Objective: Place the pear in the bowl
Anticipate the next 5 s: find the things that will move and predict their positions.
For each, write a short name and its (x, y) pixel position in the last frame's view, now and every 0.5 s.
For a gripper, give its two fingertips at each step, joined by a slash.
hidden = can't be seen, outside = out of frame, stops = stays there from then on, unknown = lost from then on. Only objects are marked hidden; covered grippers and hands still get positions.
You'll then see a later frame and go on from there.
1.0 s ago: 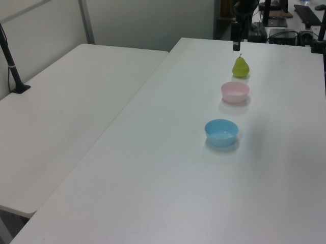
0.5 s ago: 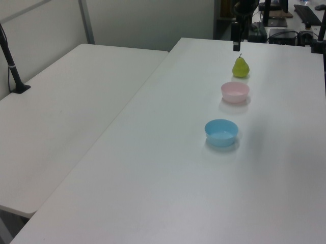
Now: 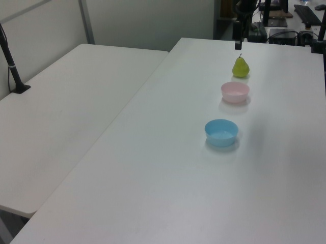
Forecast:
green pear: (241, 68) (241, 68) (241, 68) (241, 68) (241, 68) (241, 68) (240, 67) (245, 56) (245, 55) (239, 74) (235, 86)
gripper: (245, 38)/(239, 49) (249, 31)/(243, 42) (249, 33)/(245, 43) (247, 43)/(244, 52) (247, 52)/(244, 62) (243, 59)/(240, 69) (243, 63)/(241, 70) (248, 53)/(246, 60) (248, 51)/(246, 57) (243, 70)/(240, 77) (238, 81)/(234, 88)

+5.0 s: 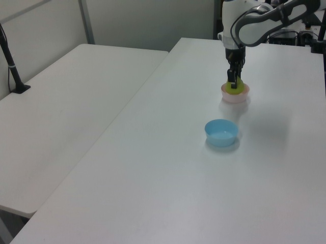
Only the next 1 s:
gripper: (238, 81)/(234, 88) (237, 83)/(233, 91) (237, 66)/(231, 78)

